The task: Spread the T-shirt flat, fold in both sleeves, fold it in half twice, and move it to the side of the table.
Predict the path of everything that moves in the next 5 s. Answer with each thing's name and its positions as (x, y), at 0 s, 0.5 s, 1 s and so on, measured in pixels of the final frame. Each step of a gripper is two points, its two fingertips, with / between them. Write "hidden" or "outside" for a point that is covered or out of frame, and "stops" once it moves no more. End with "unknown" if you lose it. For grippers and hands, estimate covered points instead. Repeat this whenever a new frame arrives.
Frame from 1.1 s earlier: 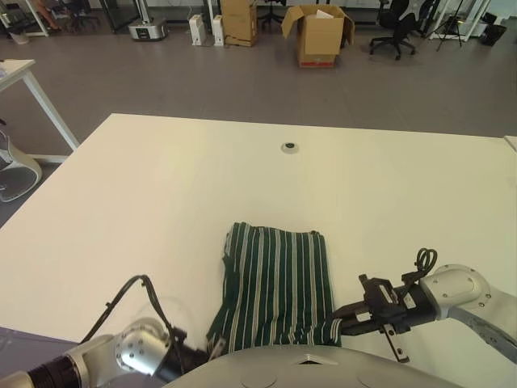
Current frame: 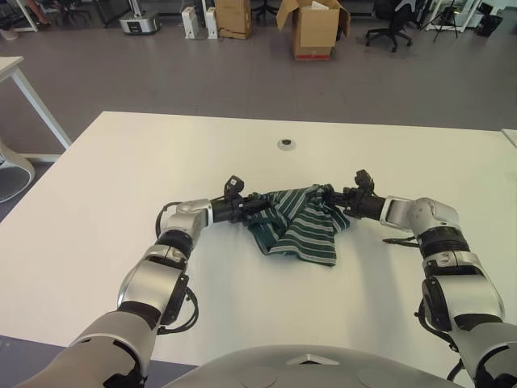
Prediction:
green striped T-shirt: (301, 223) (294, 218) (292, 216) (291, 213) (291, 210) (291, 207) (292, 205) (287, 198) (184, 193) (116, 189) (114, 190)
left gripper: (271, 203)/(267, 201) (256, 189)/(257, 189) (236, 179)/(245, 182) (230, 179)/(242, 183) (230, 185)/(242, 188) (231, 190)/(243, 193) (234, 154)/(248, 160) (256, 169)/(263, 175) (165, 199)/(169, 202) (118, 161)/(130, 162) (199, 145)/(215, 145)
right gripper: (322, 195)/(323, 199) (321, 210)/(322, 218) (318, 236)/(319, 249) (306, 228)/(307, 240) (288, 203)/(289, 211) (270, 179)/(271, 183) (312, 91)/(314, 99) (359, 80)/(360, 88) (392, 112)/(395, 116) (411, 114)/(419, 117) (377, 140)/(386, 142)

